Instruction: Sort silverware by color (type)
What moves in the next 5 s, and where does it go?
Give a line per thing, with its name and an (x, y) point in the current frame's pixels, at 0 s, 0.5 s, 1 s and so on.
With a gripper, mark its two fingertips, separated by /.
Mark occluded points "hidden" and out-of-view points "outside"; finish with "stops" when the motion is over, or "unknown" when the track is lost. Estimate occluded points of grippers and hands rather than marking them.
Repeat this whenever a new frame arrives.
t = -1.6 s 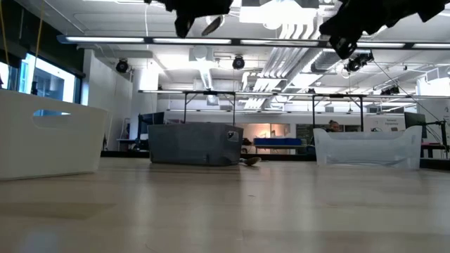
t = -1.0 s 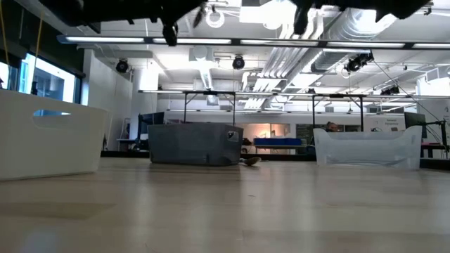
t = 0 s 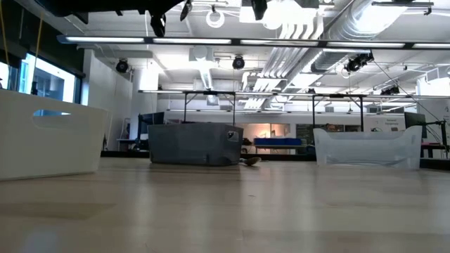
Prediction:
metal spoon with gray handle: (188, 4) (188, 4) (189, 8) (189, 29) (189, 51) hidden hidden hidden hidden hidden hidden
robot's left gripper: outside outside outside outside (189, 55)/(189, 54) (199, 103)/(199, 103) (196, 135)/(196, 135) (192, 152)/(192, 153) (194, 151)/(193, 152) (195, 149)/(193, 151) (204, 140)/(201, 143)

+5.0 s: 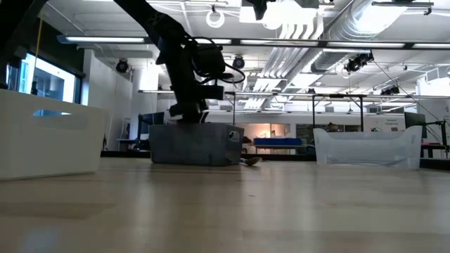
robot's left gripper: (204, 140)/(201, 143) (205, 98)/(206, 97) (185, 3)/outside outside outside outside outside outside stops
robot's right gripper: outside outside outside outside outside outside outside outside outside stops

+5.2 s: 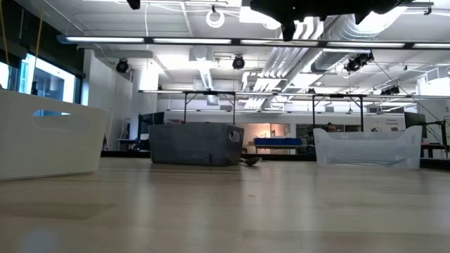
robot's right gripper: (251, 7)/(251, 7) (244, 18)/(244, 18) (243, 69)/(243, 69) (248, 118)/(252, 121) (265, 136)/(269, 139) (265, 152)/(271, 155) (253, 137)/(257, 140) (266, 137)/(270, 139) (287, 129)/(290, 131) (266, 129)/(267, 130) (263, 145)/(269, 151)

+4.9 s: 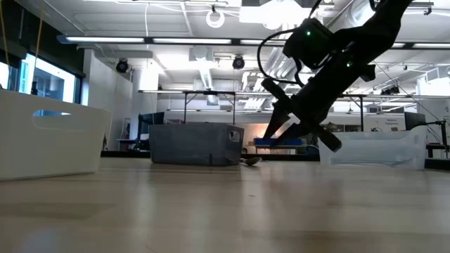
metal spoon with gray handle: (245, 161) (245, 161) (245, 161) (245, 161) (245, 161) (245, 161) (245, 161) (246, 161) (247, 160) (247, 156) (253, 154)
robot's right gripper: (264, 143)/(269, 148) (260, 152)/(266, 159) (256, 152)/(260, 160) (258, 154)/(263, 162) (260, 158)/(266, 165) (255, 157)/(261, 164) (253, 159)/(258, 165) (259, 162)/(260, 164) (259, 163)/(260, 163) (258, 156)/(258, 156) (265, 149)/(265, 149)

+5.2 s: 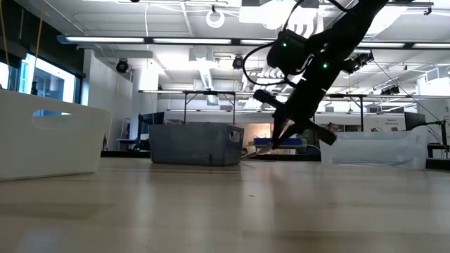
metal spoon with gray handle: (256, 153) (269, 138) (267, 124) (252, 94) (251, 57) (263, 22) (260, 6) (249, 2) hidden hidden hidden
robot's right gripper: (272, 147)/(273, 147) (287, 131)/(287, 131) (293, 125)/(293, 125) (263, 82)/(263, 82) (277, 74)/(277, 74) (281, 43)/(281, 43) (272, 13)/(272, 13) (254, 8)/(254, 8) (253, 0)/(253, 0) outside outside

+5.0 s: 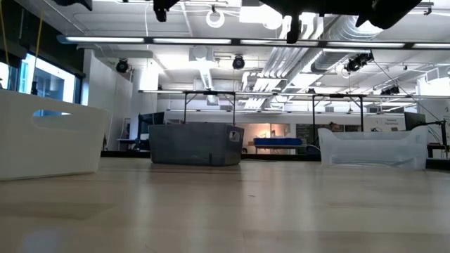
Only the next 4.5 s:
metal spoon with gray handle: hidden hidden hidden (228, 2) (221, 2) (220, 2) (218, 4) (212, 7) (188, 11) (185, 18)
robot's left gripper: outside outside outside outside outside outside outside outside outside (180, 2)/(180, 0)
robot's right gripper: outside outside outside (232, 5)/(232, 5) (231, 10)/(231, 10) (231, 10)/(231, 10) (231, 10)/(231, 17) (233, 8)/(233, 35) (264, 14)/(268, 37) (298, 17)/(305, 36)

